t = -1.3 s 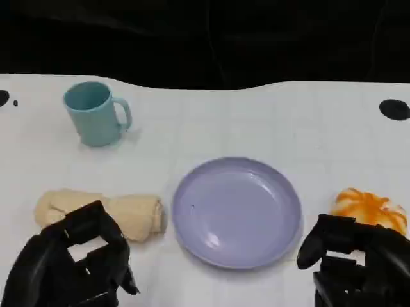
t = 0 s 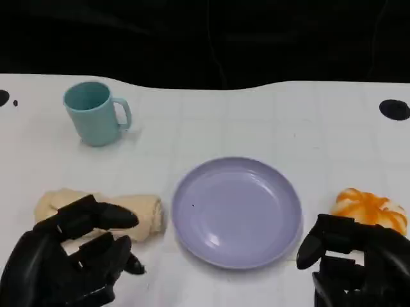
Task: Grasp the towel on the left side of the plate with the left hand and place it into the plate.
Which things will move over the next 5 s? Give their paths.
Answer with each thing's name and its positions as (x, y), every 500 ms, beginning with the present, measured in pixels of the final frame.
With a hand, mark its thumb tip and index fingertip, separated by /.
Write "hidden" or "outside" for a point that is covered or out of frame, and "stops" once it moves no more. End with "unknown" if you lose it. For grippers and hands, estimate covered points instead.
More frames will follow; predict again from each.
rolled beige towel: (99, 216) (99, 216) (99, 216) (99, 216) (100, 217) (101, 218) (134, 204) (176, 187) (211, 182) (225, 201) (227, 206)
left robot hand: (127, 237)/(137, 221) (121, 237)/(136, 202) (115, 236)/(134, 182) (110, 236)/(133, 170) (111, 236)/(130, 185) (111, 235)/(127, 200) (143, 224)/(159, 187) (183, 211)/(200, 167) (213, 209)/(235, 162) (217, 222)/(247, 172) (203, 217)/(238, 158)
right robot hand: (314, 274)/(300, 267) (312, 276)/(298, 270) (310, 279)/(296, 273) (308, 282)/(295, 275) (309, 283)/(295, 277) (309, 284)/(295, 279) (309, 285)/(294, 279) stops

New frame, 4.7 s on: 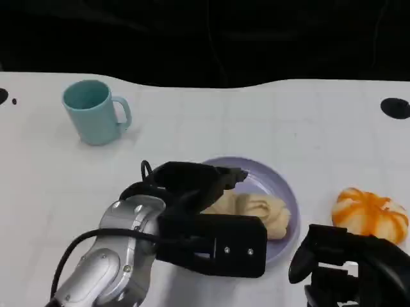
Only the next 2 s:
left robot hand: (215, 227)/(247, 174) (195, 210)/(233, 148) (167, 217)/(197, 197) (146, 229)/(167, 226) (131, 244)/(141, 240)

